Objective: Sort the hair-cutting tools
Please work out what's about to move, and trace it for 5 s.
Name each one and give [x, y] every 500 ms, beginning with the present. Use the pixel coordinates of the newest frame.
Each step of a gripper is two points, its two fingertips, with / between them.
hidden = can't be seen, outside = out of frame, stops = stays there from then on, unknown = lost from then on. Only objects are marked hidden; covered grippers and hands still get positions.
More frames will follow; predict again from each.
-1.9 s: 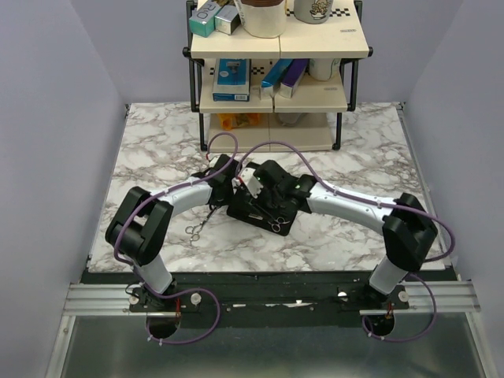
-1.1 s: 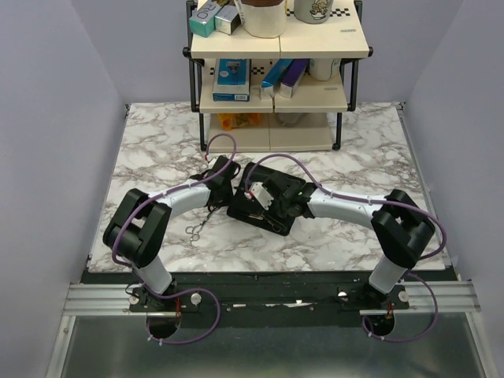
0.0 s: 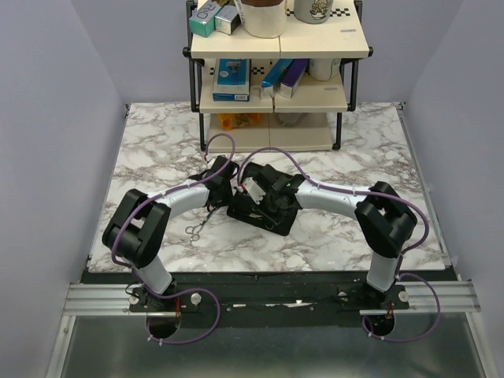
black zip tool case: [266, 199] [266, 199] [266, 199] [266, 199] [266, 201] [265, 203] [265, 211] [259, 215] [260, 215] [254, 214] [257, 209]
silver hair scissors: [263, 219] [262, 218] hidden hidden hidden hidden [275, 228] [282, 223] [284, 214] [276, 208] [275, 200]
robot's left gripper: [229, 203]/[229, 203] [223, 207]/[226, 207] [233, 162]/[242, 161] [262, 152]/[273, 153] [265, 154]/[275, 155] [255, 170]/[259, 171] [243, 182]/[245, 182] [228, 200]/[230, 200] [224, 219]/[225, 219] [221, 229]/[223, 229] [223, 226]/[225, 226]
robot's right gripper: [269, 223]/[270, 221] [270, 210]/[276, 202] [270, 234]/[270, 234] [262, 246]/[262, 246] [265, 243]/[265, 243] [270, 242]/[270, 242] [278, 239]/[278, 239] [292, 233]/[292, 233] [296, 218]/[296, 218] [286, 204]/[286, 204] [282, 192]/[283, 191]

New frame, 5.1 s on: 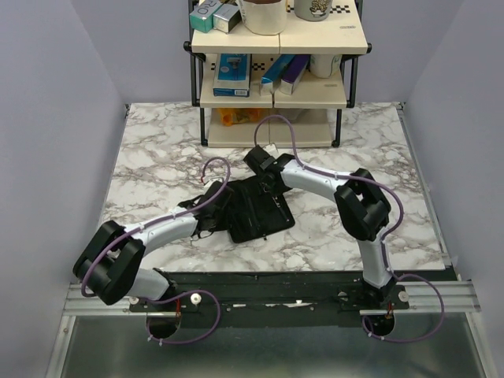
silver hair scissors: [202, 224] [202, 224] [202, 224] [202, 224] [202, 224] [202, 224] hidden [207, 226] [216, 228] [229, 234] [261, 237]
robot's left gripper: [224, 225]/[226, 225] [227, 219]/[232, 219] [188, 204]/[209, 200] [170, 219]/[191, 214] [172, 220]/[193, 215] [172, 221]/[193, 216] [173, 221]/[194, 217] [173, 221]/[194, 217] [176, 220]/[196, 217] [170, 217]/[189, 212] [204, 198]/[214, 196]
robot's right gripper: [283, 190]/[287, 189] [282, 173]/[293, 171] [231, 199]/[244, 197] [197, 208]/[211, 208] [196, 219]/[209, 220] [200, 224]/[212, 224] [201, 223]/[211, 222] [210, 222]/[211, 222] [215, 225]/[216, 225] [219, 228]/[220, 228] [260, 230]/[260, 230]

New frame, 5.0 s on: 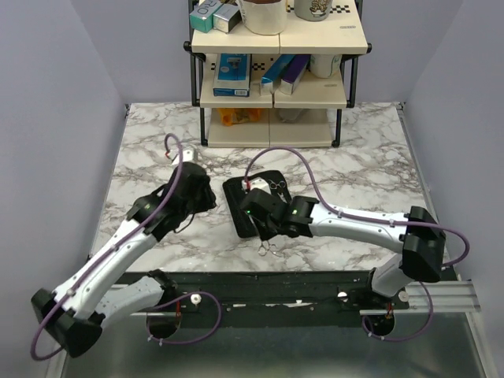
silver hair scissors: [261, 237] [289, 229] [291, 230] [292, 228] [290, 224] [285, 219] [279, 211] stops
robot's left gripper: [204, 198]/[214, 196] [246, 159]/[246, 159] [253, 154]/[253, 154] [254, 168]/[254, 168] [254, 172]/[254, 172] [255, 174]/[255, 174] stops
robot's right gripper: [260, 230]/[260, 230] [287, 223]/[287, 223] [289, 227]/[290, 227] [291, 224]/[291, 224] [289, 224]/[289, 224] [283, 214]/[284, 214] [278, 206]/[278, 206] [275, 203]/[279, 202] [278, 187]/[287, 184] [281, 211]/[289, 209] [281, 219]/[289, 217]

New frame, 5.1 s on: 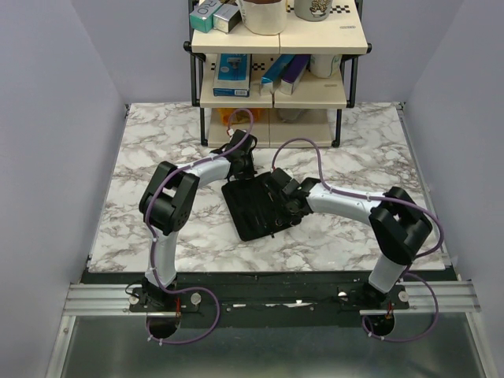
silver hair scissors: [279, 210] [278, 209] [275, 205] [274, 203] [274, 203] [274, 203] [274, 203] [274, 203] [272, 203] [267, 204] [267, 204]
robot's left gripper: [252, 176]/[252, 176] [252, 176]/[252, 176] [252, 176]/[252, 176] [252, 177]/[252, 177] [232, 166]/[239, 165] [211, 212]/[220, 209] [222, 222]/[235, 214] [229, 216]/[240, 208] [236, 212]/[240, 209] [243, 177]/[248, 175] [232, 197]/[244, 193]
robot's right gripper: [282, 221]/[289, 219] [281, 220]/[284, 219] [276, 212]/[279, 211] [273, 210]/[282, 207] [278, 195]/[291, 191] [299, 191]/[311, 189] [302, 191]/[314, 191] [304, 196]/[304, 196] [295, 201]/[295, 201] [288, 210]/[288, 210] [293, 205]/[294, 205]

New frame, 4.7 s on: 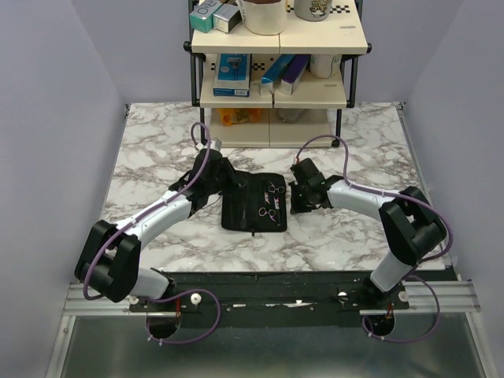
black zip tool case: [254, 202] [254, 202] [254, 202] [255, 202] [258, 201] [260, 203] [261, 203] [261, 203] [263, 204] stops
robot's left gripper: [243, 182]/[246, 181] [222, 195]/[239, 190] [220, 208]/[236, 202] [230, 203]/[239, 201] [236, 201]/[239, 200] [236, 208]/[240, 206] [236, 210]/[239, 209] [238, 209]/[241, 208] [244, 207]/[247, 206] [246, 208]/[248, 207] [249, 208]/[251, 208]
robot's right gripper: [292, 211]/[292, 211] [293, 205]/[295, 205] [295, 208]/[296, 208] [293, 211]/[293, 211] [289, 209]/[289, 209] [283, 202]/[283, 202] [266, 222]/[266, 222] [258, 223]/[258, 223] [257, 227]/[257, 227] [257, 228]/[257, 228] [263, 232]/[263, 232]

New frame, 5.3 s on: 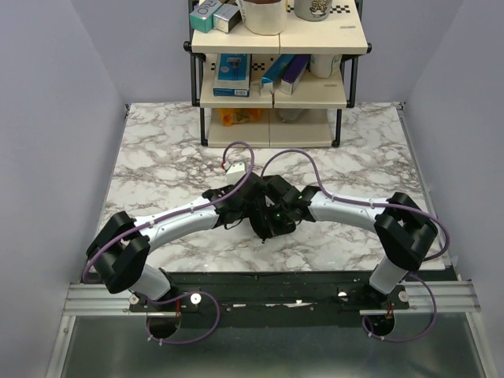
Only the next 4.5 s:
robot's left gripper: [249, 208]/[251, 208] [248, 207]/[250, 207] [248, 208]/[250, 207] [249, 206]/[251, 206] [249, 203]/[251, 203] [250, 204]/[252, 204] [259, 201]/[262, 201] [264, 201]/[274, 200] [265, 203]/[275, 203] [267, 204]/[276, 203]
robot's right gripper: [269, 236]/[269, 236] [263, 227]/[263, 227] [262, 229]/[262, 229] [272, 242]/[272, 242] [287, 210]/[287, 210] [295, 205]/[295, 205] [288, 207]/[288, 207] [285, 207]/[285, 207] stops

